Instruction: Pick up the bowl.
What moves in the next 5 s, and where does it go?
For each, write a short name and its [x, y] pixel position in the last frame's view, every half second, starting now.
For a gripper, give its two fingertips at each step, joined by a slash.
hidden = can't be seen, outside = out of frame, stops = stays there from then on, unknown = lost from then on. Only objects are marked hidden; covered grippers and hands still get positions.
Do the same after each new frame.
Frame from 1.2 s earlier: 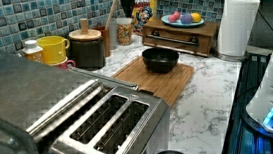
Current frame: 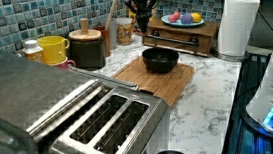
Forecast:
black bowl: [160, 60] [160, 60] [160, 60] [160, 60] [160, 60] [160, 60] [160, 60] [158, 56] [157, 57] [146, 47] [125, 28]
black robot gripper: [142, 32]/[145, 33] [152, 34]/[159, 35] [162, 37]/[172, 36] [168, 43]/[179, 43] [170, 50]/[181, 50] [171, 53]/[181, 53] [169, 59]/[181, 60] [172, 57]/[176, 58] [173, 56]/[175, 57] [162, 45]/[164, 46] [142, 26]/[145, 26]

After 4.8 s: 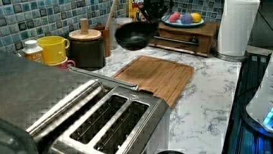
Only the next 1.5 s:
black bowl: [135, 36] [115, 19] [116, 18] [117, 16]
black robot gripper: [151, 34]/[153, 35] [133, 17]/[136, 17] [135, 14]/[138, 15] [136, 12]/[139, 12]

